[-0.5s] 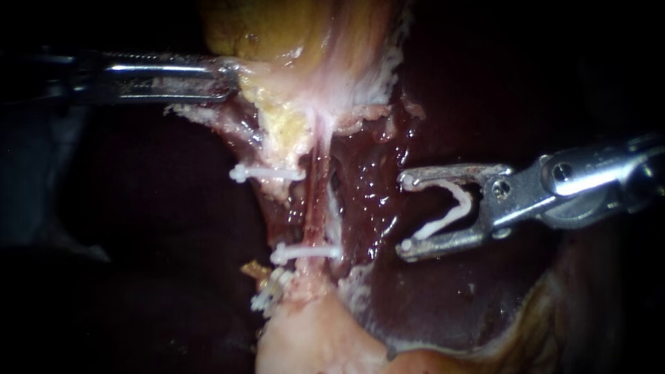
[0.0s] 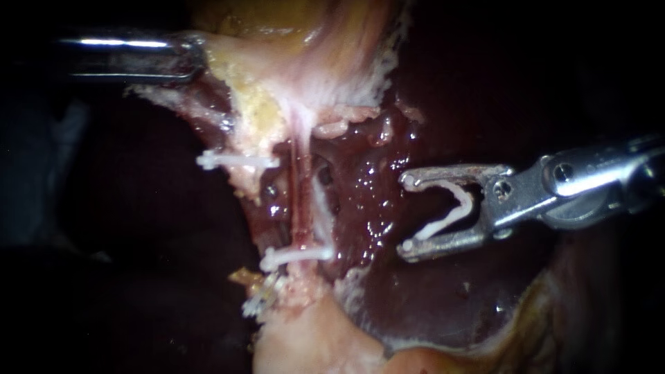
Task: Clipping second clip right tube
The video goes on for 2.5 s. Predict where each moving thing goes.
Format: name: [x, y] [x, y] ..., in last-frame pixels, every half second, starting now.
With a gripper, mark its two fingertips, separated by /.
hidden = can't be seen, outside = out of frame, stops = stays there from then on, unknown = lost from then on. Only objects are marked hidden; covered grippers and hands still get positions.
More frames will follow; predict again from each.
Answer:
white surgical clip: [444, 207] [392, 224] [334, 234] [303, 244] [293, 256] [283, 267]
left gripper: [209, 44]/[204, 71] [193, 39]/[187, 68] stops
right gripper: [402, 180]/[400, 250] [354, 200]/[347, 264] [300, 211]/[289, 272] [269, 223]/[259, 279] [256, 240]/[249, 288] [242, 256]/[239, 298]

